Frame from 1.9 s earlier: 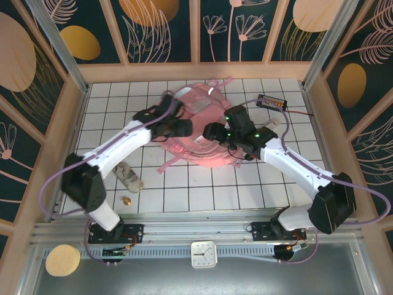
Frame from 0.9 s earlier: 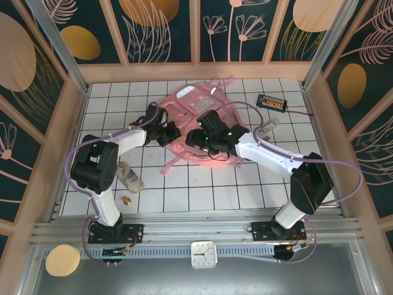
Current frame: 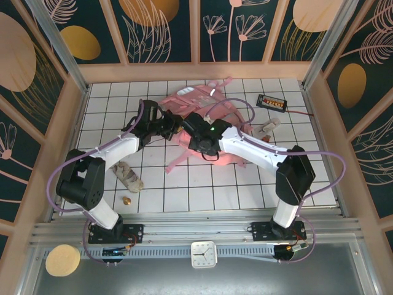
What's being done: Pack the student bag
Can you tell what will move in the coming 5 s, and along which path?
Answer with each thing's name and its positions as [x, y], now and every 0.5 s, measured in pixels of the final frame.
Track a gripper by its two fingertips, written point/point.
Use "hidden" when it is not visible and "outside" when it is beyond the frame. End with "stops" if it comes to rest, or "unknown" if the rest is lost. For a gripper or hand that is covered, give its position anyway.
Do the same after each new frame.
pink backpack: [203, 124] [203, 124] [199, 123] [194, 123] [189, 123] [183, 124] [180, 125] [180, 127] [178, 127] [181, 128] [185, 128]
robot's left gripper: [185, 122]/[185, 122] [185, 123]/[185, 123] [185, 123]/[185, 123] [176, 128]/[176, 128] [162, 130]/[169, 124] [174, 153]/[183, 144] [183, 144]/[183, 144] [175, 148]/[175, 148] [167, 145]/[167, 145] [162, 140]/[162, 141] [139, 125]/[160, 125]
robot's right gripper: [196, 144]/[207, 148] [201, 147]/[207, 148] [205, 147]/[206, 147] [214, 152]/[214, 152] [218, 144]/[218, 144] [201, 149]/[202, 149] [197, 152]/[197, 152] [209, 149]/[209, 149] [214, 141]/[214, 141] [217, 138]/[218, 138] [208, 143]/[208, 143]

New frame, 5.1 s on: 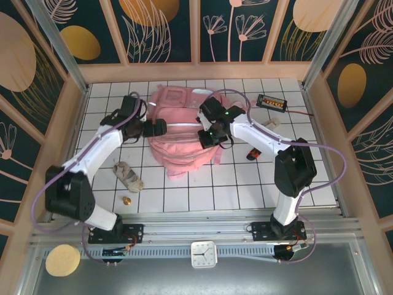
pink backpack: [186, 128] [183, 128] [182, 128] [180, 129] [179, 131] [178, 132] [178, 131] [182, 129] stops
robot's left gripper: [142, 131]/[162, 128] [170, 152]/[175, 137] [174, 146]/[175, 137] [176, 143]/[176, 143] [168, 144]/[168, 143] [165, 147]/[165, 147] [165, 145]/[166, 145] [174, 146]/[178, 141] [167, 148]/[173, 140] [170, 138]/[174, 129] [172, 144]/[177, 135]
robot's right gripper: [204, 145]/[205, 145] [197, 147]/[198, 147] [194, 148]/[195, 148] [191, 150]/[191, 150] [199, 150]/[199, 149] [215, 137]/[215, 137] [212, 127]/[222, 123] [214, 100]/[230, 99] [200, 125]/[208, 126] [197, 126]/[205, 127] [197, 125]/[205, 126]

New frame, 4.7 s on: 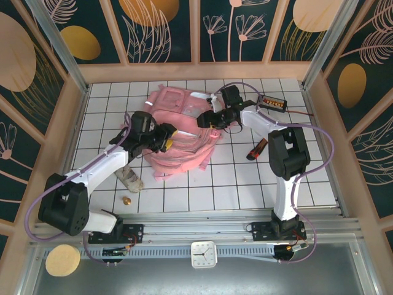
robot's left gripper: [172, 141]/[176, 132] [172, 148]/[176, 139] [175, 148]/[178, 141] [174, 133]/[174, 133] [173, 127]/[173, 127] [173, 129]/[173, 129] [172, 131]/[172, 130] [172, 131]/[172, 131] [172, 132]/[172, 131] [183, 134]/[184, 133] [153, 124]/[158, 115]
robot's right gripper: [197, 126]/[205, 126] [197, 126]/[205, 127] [198, 131]/[205, 132] [199, 132]/[208, 129] [200, 140]/[204, 130] [197, 134]/[202, 122] [194, 138]/[197, 129] [195, 139]/[197, 134] [195, 141]/[195, 140] [195, 147]/[195, 147] [196, 144]/[196, 144]

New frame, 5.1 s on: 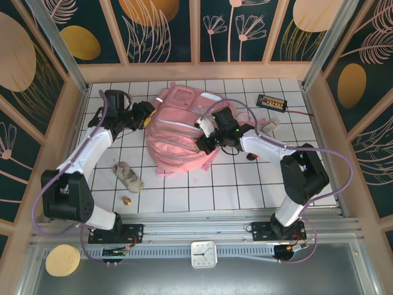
robot's left gripper: [150, 118]/[155, 110] [155, 123]/[160, 117] [151, 124]/[157, 119] [157, 124]/[157, 124] [157, 117]/[157, 117] [157, 116]/[157, 116] [158, 119]/[158, 119] [163, 120]/[163, 120] [168, 122]/[168, 121] [157, 128]/[169, 113] [166, 121]/[170, 118]
robot's right gripper: [196, 145]/[197, 144] [196, 143]/[196, 142] [196, 143]/[196, 142] [196, 143]/[196, 142] [188, 146]/[188, 146] [189, 142]/[189, 142] [188, 126]/[188, 126] [181, 134]/[181, 134] [174, 133]/[175, 133] [180, 141]/[180, 141] [183, 143]/[183, 143]

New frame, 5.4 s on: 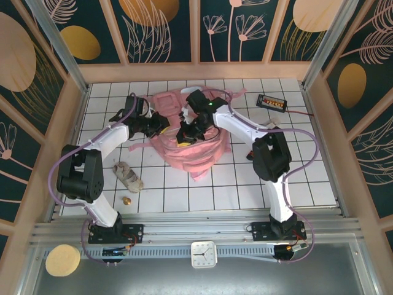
robot's left gripper: [168, 127]/[170, 125] [150, 130]/[160, 120] [158, 133]/[163, 126] [165, 127]/[165, 127] [167, 123]/[167, 123] [167, 129]/[171, 126] [170, 128]/[190, 132] [172, 123]/[192, 131] [170, 124]/[190, 132] [169, 132]/[187, 144] [173, 127]/[189, 139]
robot's right gripper: [178, 145]/[178, 145] [175, 150]/[175, 150] [175, 150]/[175, 150] [175, 150]/[176, 150] [169, 149]/[170, 149] [167, 150]/[177, 153] [205, 134]/[213, 140] [214, 136]/[221, 141] [208, 133]/[212, 136] [205, 130]/[206, 130] [204, 126]/[205, 127]

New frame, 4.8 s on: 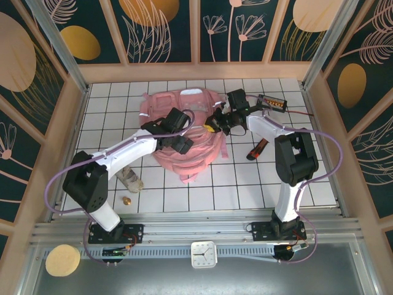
robot's left gripper: [170, 132]/[186, 144] [177, 126]/[192, 137] [182, 125]/[193, 134] [190, 130]/[190, 130] [184, 116]/[185, 116] [187, 114]/[188, 114] [186, 113]/[187, 114] [187, 112]/[187, 113] [187, 113]/[188, 113] [188, 117]/[189, 117] [189, 117]/[189, 117]
robot's right gripper: [204, 127]/[205, 127] [204, 126]/[205, 127] [205, 125]/[205, 126] [203, 123]/[208, 129] [209, 119]/[215, 126] [201, 122]/[208, 125] [199, 117]/[215, 120] [199, 117]/[217, 114] [260, 123]/[275, 135] [265, 120]/[279, 131] [265, 120]/[275, 129]

